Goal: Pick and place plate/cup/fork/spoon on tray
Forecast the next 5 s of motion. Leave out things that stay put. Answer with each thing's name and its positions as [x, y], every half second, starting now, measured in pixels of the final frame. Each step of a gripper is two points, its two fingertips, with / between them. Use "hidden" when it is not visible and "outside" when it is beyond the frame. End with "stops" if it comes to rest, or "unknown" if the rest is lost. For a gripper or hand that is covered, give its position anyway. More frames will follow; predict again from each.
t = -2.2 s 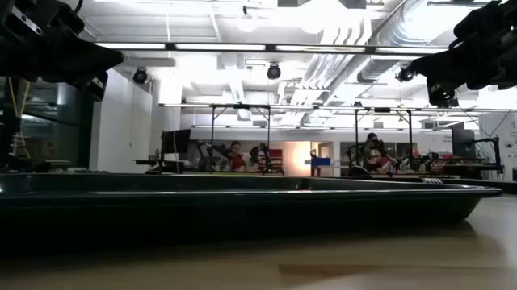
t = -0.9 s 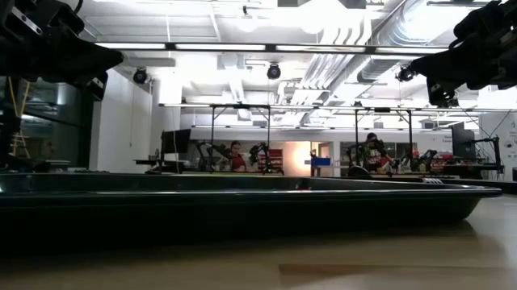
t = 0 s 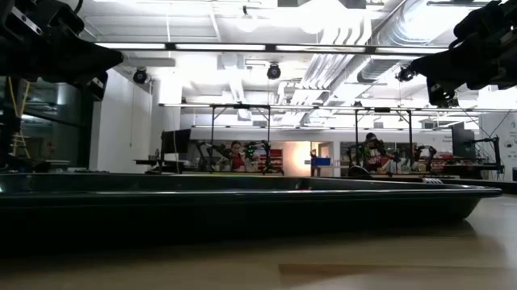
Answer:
robot's left gripper: [123, 60]/[123, 59] [123, 60]/[123, 59] [123, 60]/[123, 59] [123, 59]/[123, 59] [129, 50]/[128, 49] [137, 39]/[137, 37] [161, 104]/[171, 99] [162, 159]/[175, 154] [167, 175]/[180, 170] [172, 180]/[185, 174] [179, 177]/[183, 176]

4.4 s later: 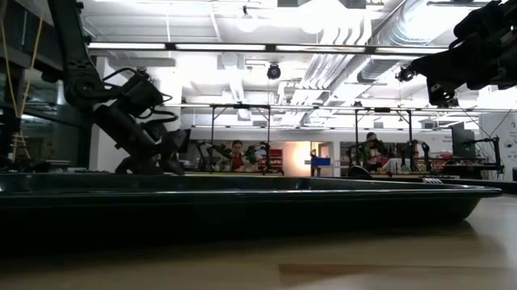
lime green plate: hidden hidden hidden [204, 130] [158, 140] [111, 151] [105, 170] [106, 175] [106, 180] [107, 184] [107, 184]
black tray: [238, 211] [242, 212] [246, 212] stops
robot's left gripper: [170, 180]/[183, 175] [177, 179]/[184, 176] [187, 142]/[187, 142] [186, 77]/[186, 77] [167, 48]/[167, 48] [135, 111]/[135, 111] [134, 151]/[134, 148] [144, 148]/[140, 136] [186, 96]/[187, 86] [189, 1]/outside outside
robot's right gripper: [412, 66]/[412, 66] [412, 66]/[412, 66] [412, 66]/[412, 66] [412, 66]/[412, 66] [412, 66]/[412, 66] [412, 66]/[412, 66] [412, 66]/[412, 66] [412, 66]/[412, 66] [412, 66]/[412, 66] [412, 66]/[412, 66] outside

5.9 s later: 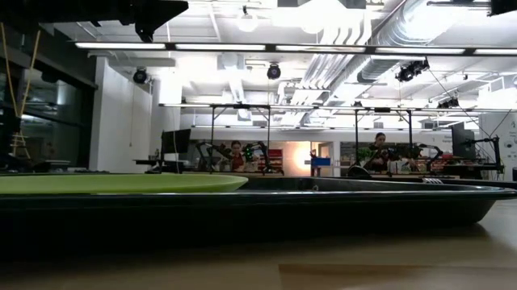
translucent green cup: hidden hidden hidden hidden hidden hidden hidden hidden hidden [472, 27] [428, 73]
robot's right gripper: outside/[514, 6] outside outside outside outside outside outside outside outside outside [413, 61]/[413, 61]

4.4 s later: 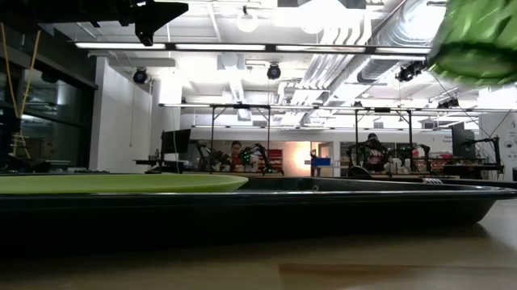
translucent green cup: [483, 16] [429, 68] [427, 93] [412, 101] [406, 102] [400, 104] stops
robot's right gripper: outside [422, 55]/[422, 55] [413, 80]/[413, 80] [404, 82]/[404, 83] [400, 79]/[400, 84] [377, 55]/[374, 71] [365, 6]/[360, 24] [369, 4]/[373, 9] [421, 91]/[437, 89] [413, 152]/[431, 151] [412, 179]/[430, 178]

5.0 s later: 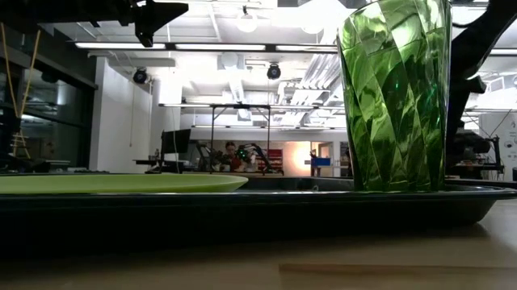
metal fork with orange handle: hidden hidden hidden hidden hidden hidden hidden [277, 92] [253, 96] stops
robot's left gripper: [188, 6]/outside [188, 6]/outside [188, 7]/outside [188, 6]/outside [188, 6]/outside [188, 5]/outside [196, 21]/[193, 9] [197, 58]/[198, 53] [192, 89]/[194, 85] [207, 107]/[205, 105] [205, 114]/[203, 112]
robot's right gripper: [412, 179]/[430, 178] [417, 189]/[430, 187] [425, 178]/[426, 178] [396, 143]/[396, 143] [372, 126]/[372, 126] [352, 107]/[352, 107] [311, 84]/[311, 84] [284, 102]/[284, 102] [252, 102]/[252, 102] [254, 100]/[254, 100] [257, 100]/[257, 100]

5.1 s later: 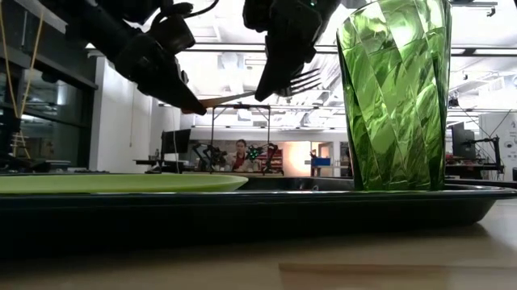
metal fork with orange handle: [250, 93] [237, 75] [223, 57] [216, 39] [231, 27] [247, 15] [250, 12] [250, 13] [254, 23] [257, 32] [270, 54]
robot's left gripper: [205, 112]/[204, 112] [200, 113]/[200, 113] [179, 106]/[179, 106] [172, 60]/[172, 60] [203, 42]/[203, 42] [228, 46]/[228, 46] [228, 43]/[228, 43] [229, 45]/[229, 45] [229, 56]/[229, 56] [229, 61]/[229, 60] [207, 48]/[208, 36]
robot's right gripper: [258, 101]/[258, 101] [265, 102]/[266, 104] [306, 71]/[308, 75] [340, 88]/[344, 92] [326, 56]/[329, 69] [304, 56]/[309, 68] [276, 43]/[282, 54] [260, 17]/[269, 27] outside/[271, 6] [270, 4]/[270, 5] [290, 21]/[290, 22]

